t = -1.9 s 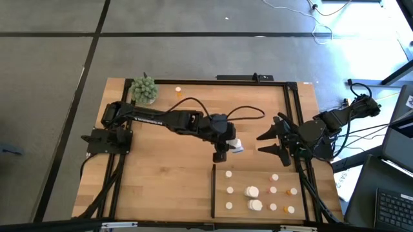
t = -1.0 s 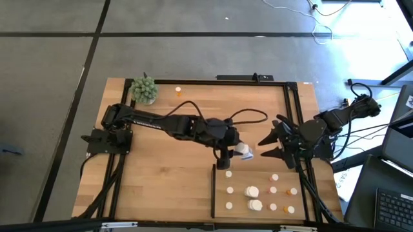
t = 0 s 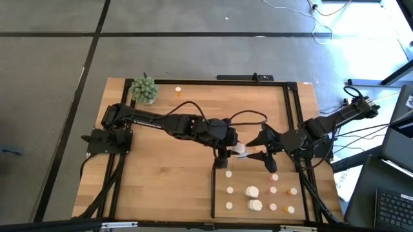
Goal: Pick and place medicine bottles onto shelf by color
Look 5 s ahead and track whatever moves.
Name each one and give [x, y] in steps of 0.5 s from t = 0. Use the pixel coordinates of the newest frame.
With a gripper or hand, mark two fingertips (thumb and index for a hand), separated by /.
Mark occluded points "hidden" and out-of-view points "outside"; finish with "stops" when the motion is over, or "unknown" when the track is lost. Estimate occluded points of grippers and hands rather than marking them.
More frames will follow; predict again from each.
hand on the left: outside outside outside outside outside outside outside outside [18, 179]/[31, 177] [32, 111]/[35, 116] [47, 21]/[65, 35]
hand on the right: outside outside outside outside outside outside outside outside outside [56, 168]/[56, 177] [78, 76]/[90, 82]
robot's right gripper: [247, 156]/[246, 146] [243, 155]/[243, 145] [239, 155]/[239, 146] stops

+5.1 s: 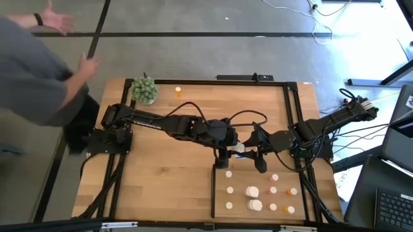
hand on the right: [83, 53]/[99, 58] [106, 38]/[111, 48] [128, 51]/[134, 50] [157, 14]/[162, 15] outside outside outside outside outside outside outside

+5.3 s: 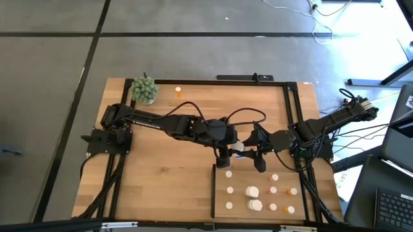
large white bottle with blue label: [239, 150] [239, 150] [239, 150] [239, 150] [239, 150] [243, 148] [248, 145] [250, 144] [250, 144] [254, 141] [257, 140]
robot's right gripper: [237, 153]/[237, 146] [237, 154]/[237, 147] [238, 154]/[238, 147] [238, 154]/[238, 146] [238, 154]/[238, 146] [241, 153]/[242, 146] [249, 149]/[249, 142] [250, 148]/[250, 141] [250, 148]/[250, 141] [252, 146]/[253, 139] [256, 145]/[256, 138]

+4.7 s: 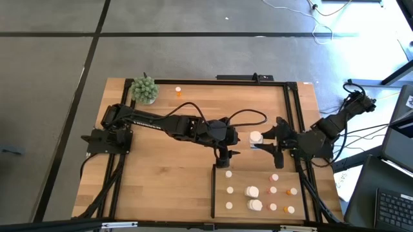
large white bottle with blue label: [256, 140] [257, 140] [263, 136] [259, 147] [254, 158] [251, 162] [249, 163] [247, 169] [245, 173] [246, 174] [248, 178]
robot's right gripper: [254, 145]/[255, 137] [256, 144]/[257, 137] [262, 140]/[263, 133] [255, 151]/[254, 144] [253, 163]/[252, 156] [250, 167]/[250, 160] [249, 165]/[249, 159] [247, 174]/[247, 167] [245, 177]/[245, 171] [245, 179]/[245, 171] [247, 182]/[246, 172]

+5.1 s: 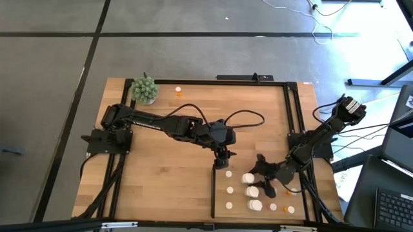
robot's left gripper: [236, 143]/[237, 154] [236, 143]/[237, 154] [236, 143]/[236, 154] [236, 143]/[236, 154] [235, 143]/[236, 154] [229, 138]/[230, 149] [202, 112]/[207, 120] [180, 85]/[187, 90] [178, 84]/[184, 89] stops
robot's right gripper: [248, 185]/[246, 175] [248, 186]/[246, 175] [249, 185]/[247, 175] [249, 186]/[247, 175] [248, 185]/[245, 174] [252, 179]/[248, 168] [255, 160]/[253, 147] [251, 133]/[253, 122] [248, 116]/[253, 107] [249, 110]/[254, 101] [249, 108]/[254, 99]

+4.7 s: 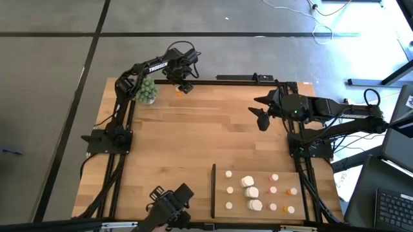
small orange bottle with white cap: [178, 92] [178, 92] [178, 92] [178, 92] [178, 92] [178, 92] [178, 90] [178, 91] [180, 90] [195, 96] [212, 105]
robot's left gripper: [176, 85]/[181, 90] [177, 85]/[182, 91] [176, 86]/[182, 91] [175, 88]/[181, 93] [177, 88]/[183, 93] [176, 87]/[182, 93] [176, 86]/[181, 92] [177, 88]/[180, 91] [180, 87]/[182, 90] [192, 86]/[194, 89] [208, 100]/[210, 104]
robot's right gripper: [249, 108]/[254, 100] [248, 108]/[254, 99] [248, 108]/[254, 99] [248, 108]/[254, 99] [248, 107]/[253, 99] [248, 107]/[253, 99] [248, 107]/[253, 99] [248, 107]/[253, 99] [248, 107]/[253, 98] [244, 108]/[250, 100] [228, 111]/[232, 102]

